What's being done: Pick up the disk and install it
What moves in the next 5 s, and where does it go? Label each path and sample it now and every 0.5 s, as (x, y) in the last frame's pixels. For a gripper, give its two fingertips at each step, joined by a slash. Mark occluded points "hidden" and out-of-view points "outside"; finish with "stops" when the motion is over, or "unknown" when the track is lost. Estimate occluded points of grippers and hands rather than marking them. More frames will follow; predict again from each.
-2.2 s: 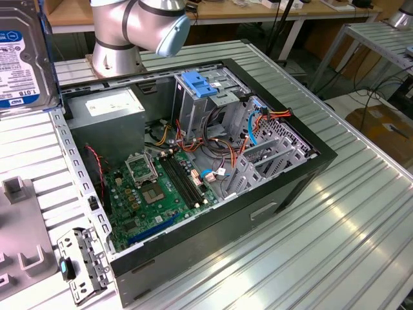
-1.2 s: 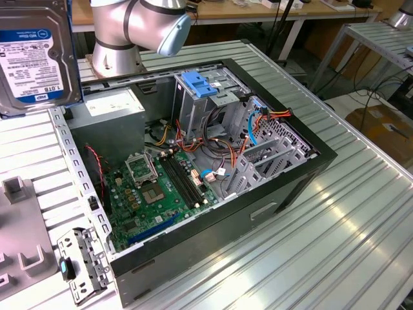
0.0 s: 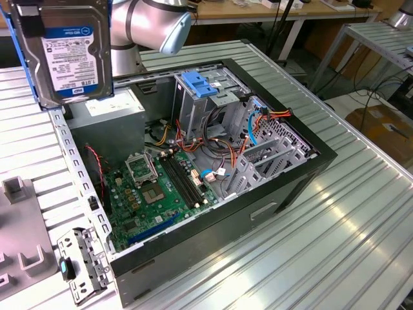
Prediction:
hard disk in blue caddy: (66, 49) (82, 48) (98, 48) (107, 47) (118, 49) (126, 49) (131, 49) (131, 49) (133, 51) (135, 55) (138, 58)
gripper: (35, 28)/(41, 40) (59, 26)/(66, 37) (74, 25)/(81, 36) (83, 25)/(90, 36) (95, 28)/(103, 39) (107, 28)/(115, 39) (107, 28)/(115, 39) (107, 28)/(115, 39) (107, 29)/(115, 39) (110, 32)/(118, 43) (113, 36)/(121, 47)

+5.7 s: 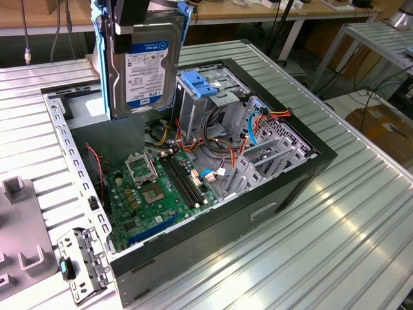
hard disk in blue caddy: (141, 63) (151, 65) (161, 67) (171, 69) (180, 72) (186, 78) (193, 85) (202, 85) (214, 83) (225, 81) (232, 86)
gripper: (118, 43)/(127, 54) (120, 46)/(129, 57) (125, 46)/(134, 57) (154, 46)/(164, 57) (159, 52)/(170, 63) (167, 59)/(178, 71) (172, 64)/(184, 77) (183, 65)/(194, 77) (198, 63)/(209, 75) (209, 61)/(221, 72) (215, 63)/(227, 75)

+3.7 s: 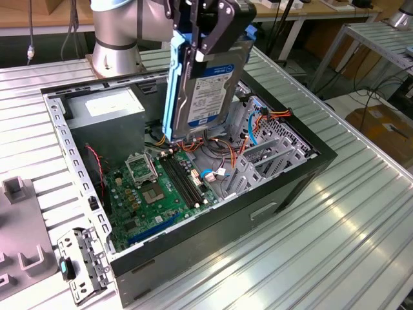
hard disk in blue caddy: (206, 85) (218, 83) (228, 83) (235, 87) (242, 92) (250, 95) (261, 93) (266, 92) (269, 92) (271, 94) (273, 95)
gripper: (189, 64)/(201, 76) (203, 62)/(215, 74) (211, 61)/(223, 72) (218, 67)/(230, 78) (225, 74)/(238, 86) (238, 76)/(252, 88) (251, 74)/(264, 86) (258, 73)/(272, 84) stops

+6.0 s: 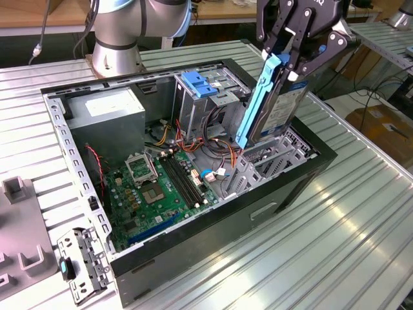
hard disk in blue caddy: (277, 98) (281, 99) (283, 100) (283, 102) (283, 103) (284, 103) (285, 103) (284, 106) (283, 109) (282, 113) (281, 116)
gripper: (270, 79)/(284, 90) (273, 80)/(286, 91) (275, 81)/(288, 92) (274, 83)/(288, 94) (274, 84)/(287, 95) (274, 84)/(287, 95) (276, 83)/(289, 94) (275, 87)/(288, 98) (274, 94)/(286, 105) (274, 96)/(286, 107) (273, 98)/(285, 109)

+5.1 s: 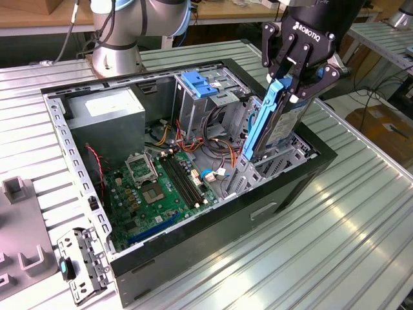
hard disk in blue caddy: (281, 117) (280, 119) (280, 120) (279, 121) (273, 135) (267, 150) (264, 154) (262, 157) (261, 159) (259, 162) (259, 163)
gripper: (273, 98)/(285, 109) (273, 99)/(285, 110) (272, 101)/(284, 111) (272, 102)/(284, 113) (272, 103)/(284, 113) (271, 102)/(284, 114) (268, 103)/(285, 118) (269, 113)/(277, 121) (273, 128)/(273, 128) (272, 132)/(272, 132) (268, 134)/(268, 134)

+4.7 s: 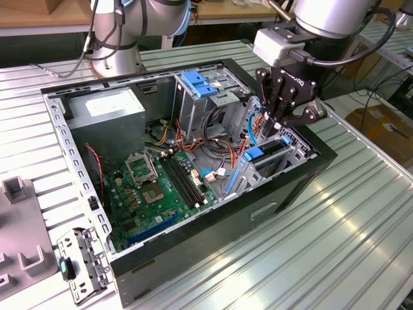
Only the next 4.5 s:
gripper: (271, 132)/(271, 133) (267, 135)/(267, 135) (267, 136)/(267, 136) (267, 136)/(267, 136) (267, 136)/(267, 136) (275, 132)/(275, 133) (276, 130)/(277, 130) (278, 128)/(278, 129) (289, 124)/(289, 124) (291, 123)/(291, 123)

